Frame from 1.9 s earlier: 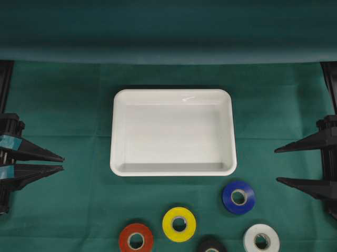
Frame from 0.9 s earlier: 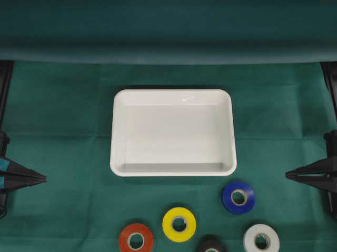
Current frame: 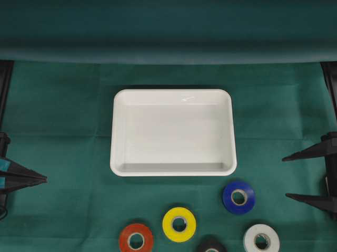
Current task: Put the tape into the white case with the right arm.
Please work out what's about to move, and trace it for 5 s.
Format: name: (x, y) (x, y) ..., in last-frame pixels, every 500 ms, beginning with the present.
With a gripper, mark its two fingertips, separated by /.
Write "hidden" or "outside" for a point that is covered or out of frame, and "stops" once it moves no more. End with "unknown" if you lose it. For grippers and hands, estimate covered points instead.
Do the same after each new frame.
right gripper: (282, 160)/(285, 195) (278, 168)/(282, 200) (278, 172)/(283, 204) (278, 181)/(286, 213) (279, 186)/(287, 217) (271, 189)/(279, 220) (245, 198)/(253, 231) (204, 216)/(212, 248) (179, 228)/(188, 251) (176, 230)/(185, 251) (176, 224)/(184, 251)

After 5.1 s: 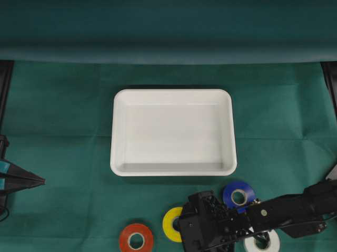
yellow tape roll: (179, 224) (179, 224) (180, 225) (177, 227) (182, 196) (187, 165) (191, 137) (197, 120) (203, 114) (204, 115) (204, 117)
right gripper: (176, 223)/(184, 251) (173, 224)/(182, 249) (175, 218)/(179, 227) (177, 218)/(179, 225) (181, 188)/(182, 194) (185, 158)/(186, 164) (190, 131)/(190, 137) (195, 114)/(196, 120) (201, 107)/(202, 114) (201, 107)/(200, 121) (212, 111)/(209, 137)

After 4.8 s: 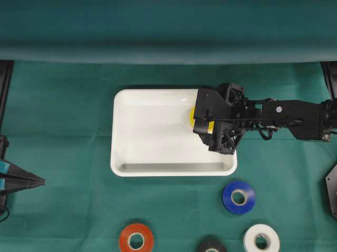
right gripper: (199, 107)/(197, 132) (228, 117)/(225, 143) (256, 128)/(253, 154) (253, 143)/(252, 171) (255, 176)/(261, 204) (260, 186)/(268, 214) (263, 194)/(274, 222) (264, 199)/(276, 228) (256, 208)/(268, 235) (250, 212)/(263, 239) (245, 215)/(258, 241)

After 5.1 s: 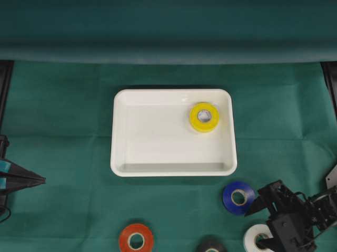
white tape roll: (261, 241) (261, 241) (257, 241) (251, 240) (246, 239) (231, 242) (198, 247) (189, 222) (182, 172) (178, 156) (172, 151)
right gripper: (244, 216)/(258, 241) (242, 218)/(255, 241) (241, 222)/(252, 240) (239, 224)/(247, 237) (235, 222)/(243, 234) (223, 224)/(229, 237) (189, 228)/(195, 241) (183, 205)/(187, 218) (180, 156)/(182, 167) (178, 140)/(178, 152) (177, 134)/(176, 151)

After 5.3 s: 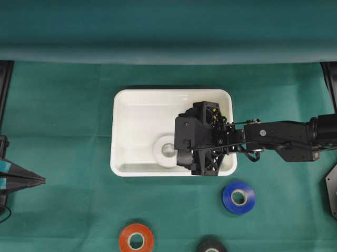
right gripper: (177, 131)/(176, 155) (192, 129)/(191, 159) (227, 132)/(225, 160) (260, 138)/(258, 166) (276, 146)/(275, 174) (274, 170)/(279, 199) (273, 190)/(282, 219) (268, 194)/(278, 223) (248, 202)/(259, 231) (221, 211)/(233, 241) (200, 220)/(211, 249)

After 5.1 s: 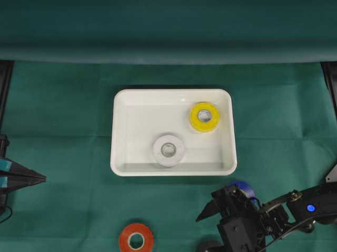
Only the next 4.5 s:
black tape roll: (212, 251) (212, 251) (212, 251) (212, 251) (209, 251) (208, 247) (209, 241) (207, 216) (208, 180) (212, 146)
right gripper: (196, 221)/(207, 250) (196, 222)/(207, 250) (195, 226)/(207, 251) (194, 230)/(207, 251) (198, 238)/(204, 250) (198, 232)/(203, 245) (200, 224)/(206, 237) (200, 199)/(205, 211) (204, 163)/(207, 175) (211, 130)/(211, 141)

